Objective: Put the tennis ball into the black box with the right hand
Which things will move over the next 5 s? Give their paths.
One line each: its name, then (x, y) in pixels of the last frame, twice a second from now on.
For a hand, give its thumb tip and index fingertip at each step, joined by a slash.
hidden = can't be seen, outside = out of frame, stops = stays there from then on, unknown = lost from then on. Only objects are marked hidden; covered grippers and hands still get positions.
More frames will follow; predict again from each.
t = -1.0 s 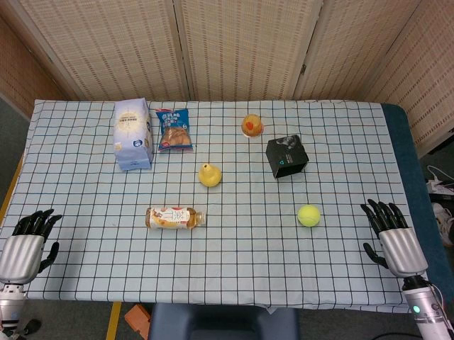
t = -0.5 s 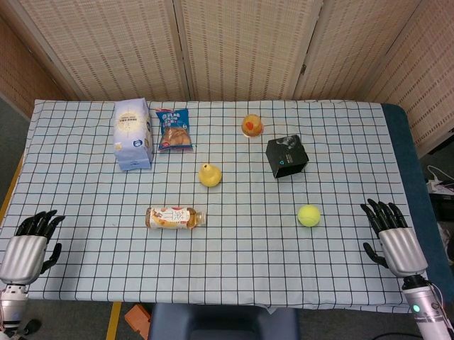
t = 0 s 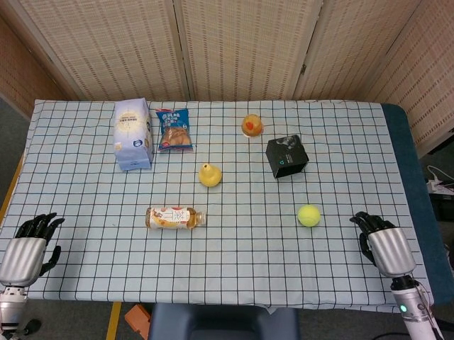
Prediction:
yellow-green tennis ball: (309, 215) (309, 215) (309, 215) (309, 215) (310, 209) (311, 203) (312, 195) (312, 189) (311, 187) (310, 185) (308, 186)
left robot hand: (58, 246)/(64, 220) (60, 248)/(65, 222) (61, 250)/(67, 223) (63, 251)/(70, 225) (66, 252)/(73, 226) (68, 253)/(75, 228) (70, 255)/(78, 229) stops
right robot hand: (362, 234)/(350, 220) (337, 241)/(335, 239) (320, 240)/(323, 243) (308, 233)/(311, 236) (298, 224)/(302, 227) (302, 218)/(305, 220) (304, 209)/(308, 212) (314, 204)/(317, 206) (316, 199)/(320, 201) (312, 196)/(316, 198) (313, 193)/(317, 195)

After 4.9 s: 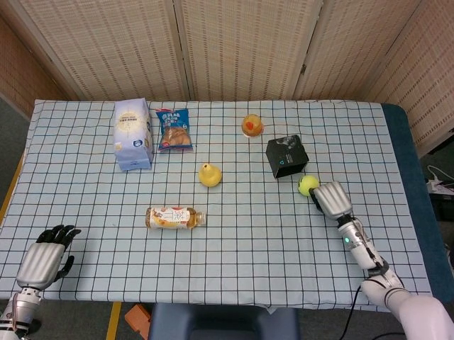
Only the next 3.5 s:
yellow-green tennis ball: (309, 186) (304, 186) (298, 183) (292, 175) (285, 161) stops
right robot hand: (313, 193)/(316, 195) (314, 193)/(319, 195) (308, 191)/(311, 192) (303, 200)/(296, 184) (299, 205)/(293, 172) (305, 203)/(297, 169) (314, 205)/(305, 170) (322, 208)/(315, 174)

